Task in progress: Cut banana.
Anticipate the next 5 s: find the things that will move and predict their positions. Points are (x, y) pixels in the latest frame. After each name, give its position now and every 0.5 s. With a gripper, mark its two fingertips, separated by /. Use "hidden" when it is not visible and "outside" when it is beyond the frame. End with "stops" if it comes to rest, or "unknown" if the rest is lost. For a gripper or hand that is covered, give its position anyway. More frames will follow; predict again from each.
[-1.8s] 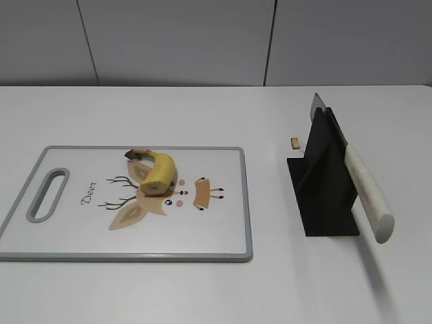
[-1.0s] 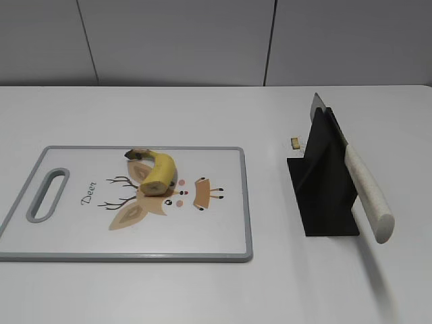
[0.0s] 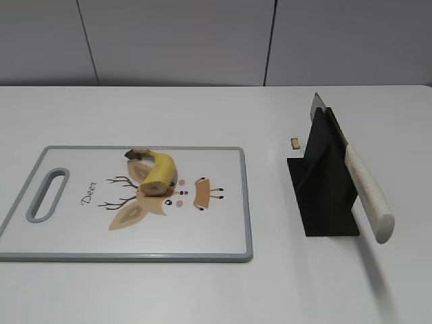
white-handled knife: (353, 167) (353, 167) (353, 167) (353, 167) (353, 167) (353, 167) (353, 167) (353, 167) (352, 167) (353, 167) (357, 159)
robot's right gripper: outside outside outside outside (429, 203)/outside (375, 195)/(420, 194) (348, 210)/(387, 211) (347, 217)/(370, 220) (352, 219)/(367, 220) (352, 219)/(367, 221) (357, 206)/(372, 208)

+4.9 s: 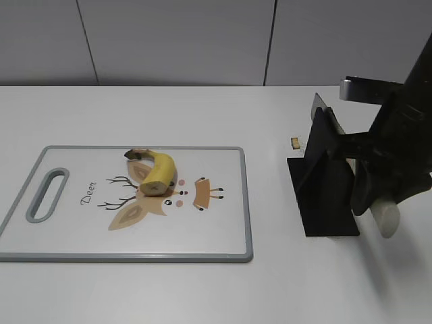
white-handled knife: (356, 164) (362, 143) (372, 103) (368, 67) (326, 54) (271, 55) (225, 83) (210, 94) (196, 106) (188, 113) (190, 117)
robot's left gripper: outside outside outside outside outside outside outside (74, 78)/(77, 118) (94, 97)/(96, 134) (98, 105)/(101, 128) (107, 122)/(107, 124)
robot's right gripper: (355, 211)/(370, 213) (362, 194)/(378, 196) (380, 152)/(396, 153) (378, 112)/(393, 113) (372, 98)/(384, 93) (341, 98)/(345, 89) (306, 114)/(305, 105) (278, 130)/(277, 121) (264, 131)/(262, 122) (261, 130)/(260, 122) (266, 132)/(264, 124)

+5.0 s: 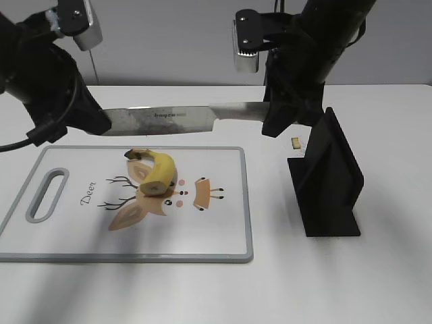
white-handled knife: (190, 118) (189, 132) (187, 145) (186, 154) (186, 155) (185, 158) (183, 160) (184, 161) (184, 159) (183, 150) (183, 149)
robot's left gripper: (108, 125)/(108, 126) (111, 143)/(112, 144) (113, 155)/(113, 156) (114, 165)/(114, 166) (114, 164)/(114, 165) (113, 168)/(113, 169) (112, 171)/(112, 172) (113, 171)/(113, 172) (113, 171)/(113, 172) (109, 159)/(109, 160) (110, 161)/(110, 162)
robot's right gripper: (265, 134)/(264, 126) (262, 145)/(261, 137) (255, 155)/(254, 147) (252, 165)/(251, 157) (250, 162)/(250, 154) (250, 164)/(250, 156) (249, 171)/(248, 163) (247, 171)/(247, 163) (249, 170)/(248, 162) (248, 159)/(248, 151) (247, 158)/(247, 150)

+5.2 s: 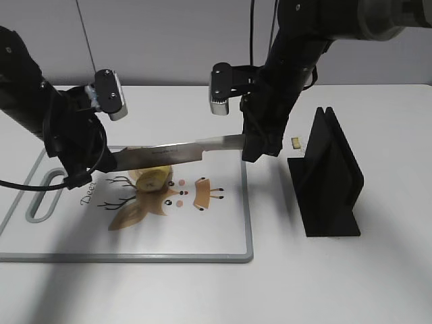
white-handled knife: (184, 153) (183, 154) (184, 169) (184, 171) (184, 166) (182, 154) (181, 141) (182, 122) (187, 102) (215, 68) (275, 0)
yellow banana: (151, 168) (151, 168) (151, 167) (152, 167) (151, 170) (149, 175) (148, 180) stops
robot's left gripper: (111, 165)/(111, 166) (113, 168)/(113, 168) (115, 184)/(115, 184) (115, 186)/(115, 187) (112, 185)/(112, 186) (107, 172)/(107, 173) (102, 147)/(102, 148) (83, 120)/(83, 120) (75, 98)/(78, 130) (28, 45)/(49, 88) outside
robot's right gripper: (247, 159)/(247, 150) (246, 159)/(246, 151) (246, 181)/(246, 174) (245, 188)/(245, 180) (245, 189)/(244, 181) (245, 173)/(244, 165) (247, 149)/(246, 140) (259, 113)/(257, 103) (269, 114)/(267, 105) (289, 81)/(290, 72) (318, 35)/(329, 30)

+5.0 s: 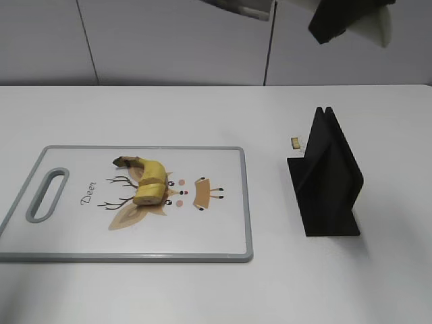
white-handled knife: (275, 0) (365, 56) (383, 112) (378, 129) (367, 140) (358, 156) (353, 163) stops
robot's right gripper: (318, 35)/(329, 30) (386, 97)/(403, 98) (407, 164)/(424, 165) (386, 165)/(402, 167) (373, 176)/(389, 177) (362, 193)/(377, 194) (347, 191)/(376, 192) (354, 156)/(399, 150) outside outside outside

